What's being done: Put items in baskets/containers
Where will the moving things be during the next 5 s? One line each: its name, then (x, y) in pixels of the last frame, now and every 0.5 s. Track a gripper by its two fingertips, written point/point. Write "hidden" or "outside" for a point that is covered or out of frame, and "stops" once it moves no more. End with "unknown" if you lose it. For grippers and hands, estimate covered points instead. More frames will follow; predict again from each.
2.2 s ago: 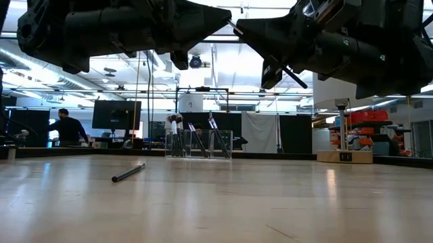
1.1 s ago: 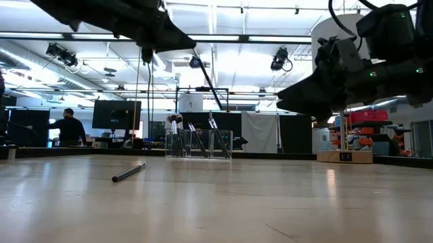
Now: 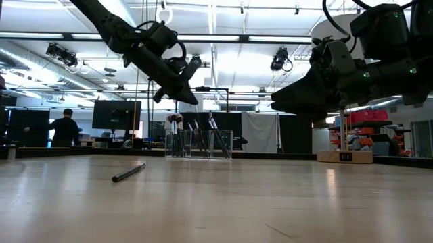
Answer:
black makeup brush with silver ferrule: (198, 124) (197, 130) (201, 139) stops
robot's left gripper: (197, 101)/(197, 101) (195, 106)/(197, 105) (192, 92)/(198, 88) (187, 76)/(190, 75) (148, 109)/(153, 104) (116, 123)/(120, 116) outside outside outside (30, 171)/(44, 167) (88, 139)/(90, 129)
robot's right gripper: (271, 98)/(271, 106) (271, 98)/(271, 106) (273, 98)/(273, 107) (278, 102)/(278, 110) (281, 104)/(280, 112) (270, 95)/(270, 103) (266, 100)/(267, 106) (259, 105)/(262, 109) (258, 111)/(262, 113) (258, 114)/(262, 116) (257, 114)/(261, 116)

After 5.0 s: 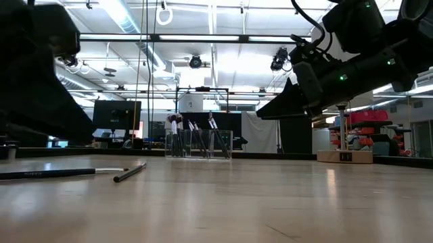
black fine-tipped makeup brush: (60, 173) (59, 175) (63, 170) (61, 157) (104, 131) (158, 102) (190, 85) (200, 87) (238, 90) (234, 105) (230, 119)
black round-tipped makeup brush: (131, 173) (129, 173) (139, 173) (164, 174) (169, 174) stops
robot's left gripper: (88, 139)/(90, 129) (79, 178)/(76, 182) (72, 188)/(72, 190) (70, 170)/(69, 170) (145, 130)/(146, 130) (213, 78)/(213, 78) (213, 80)/(213, 79) (211, 82)/(212, 80) (182, 119)/(186, 124) stops
robot's right gripper: (257, 114)/(261, 116) (258, 114)/(262, 117) (256, 113)/(261, 116) (255, 111)/(260, 115) (255, 115)/(255, 120) (211, 99)/(213, 107) (223, 67)/(225, 76) (225, 83)/(225, 83) (249, 61)/(249, 61) (231, 83)/(231, 83) (231, 100)/(231, 100)

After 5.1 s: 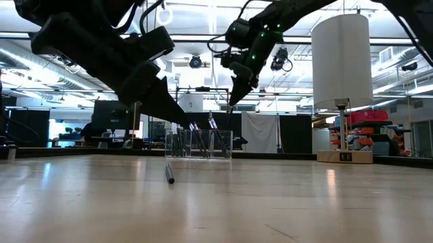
black fine-tipped makeup brush: (229, 122) (224, 131) (219, 135) stops
black round-tipped makeup brush: (170, 174) (170, 174) (170, 174) (170, 174) (175, 173) (193, 170) (212, 171) (222, 171) (225, 170) (226, 153) (242, 118)
robot's left gripper: (184, 119)/(188, 122) (185, 118)/(190, 120) (179, 117)/(183, 119) (150, 133)/(159, 125) (174, 172)/(189, 172) (172, 188)/(176, 192) (208, 193)/(213, 197) (216, 188)/(221, 191) (220, 196)/(221, 196) (224, 166)/(225, 166) (258, 105)/(259, 105)
robot's right gripper: (232, 104)/(232, 104) (216, 98)/(220, 99) (218, 85)/(223, 85) (237, 80)/(238, 82) (274, 77)/(272, 80) (277, 77)/(275, 80) (277, 77)/(275, 81) (276, 77)/(275, 81) (275, 75)/(274, 79) (307, 128)/(304, 131) (284, 124)/(283, 130)

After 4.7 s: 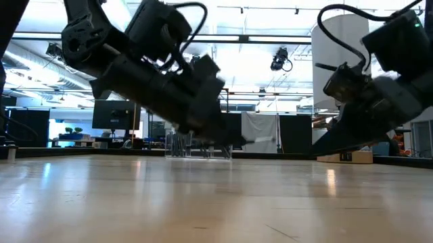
black round-tipped makeup brush: (227, 142) (252, 102) (276, 102) (257, 117) (250, 130) (244, 133) (222, 123) (200, 114) (206, 130) (201, 136) (200, 136)
robot's left gripper: (239, 144)/(240, 144) (261, 98)/(262, 97) (260, 100)/(263, 98) (255, 128)/(263, 129) (264, 125)/(266, 125) (251, 131)/(251, 131) (210, 83)/(211, 83) (203, 100)/(204, 100) (202, 116)/(205, 116) (201, 98)/(208, 97) (187, 74)/(191, 72)
robot's right gripper: (311, 150)/(308, 153) (267, 91)/(266, 100) (275, 96)/(275, 97) (263, 105)/(263, 105) (263, 113)/(264, 113) (275, 102)/(277, 104) (297, 102)/(299, 109) (294, 82)/(294, 90) (294, 77)/(294, 87) (294, 80)/(294, 89) (317, 82)/(309, 91)

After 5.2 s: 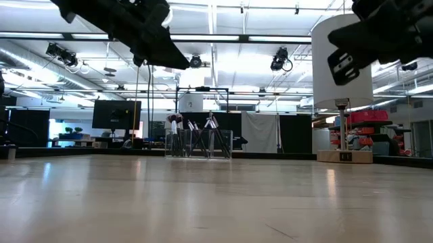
robot's left gripper: (186, 69)/(188, 67) (185, 66)/(186, 65) (186, 70)/(186, 70) (149, 61)/(149, 61) (123, 63)/(123, 63) (117, 62)/(117, 62) (116, 60)/(116, 60) (111, 59)/(111, 59) (113, 62)/(112, 60) stops
robot's right gripper: (329, 39)/(328, 41) (337, 37)/(336, 38) (341, 68)/(341, 68) (331, 91)/(331, 91) (339, 65)/(339, 65) (339, 66)/(338, 67) (339, 66)/(338, 67) (339, 66)/(338, 66) (339, 65)/(338, 66) (341, 59)/(341, 60) (343, 60)/(342, 60)

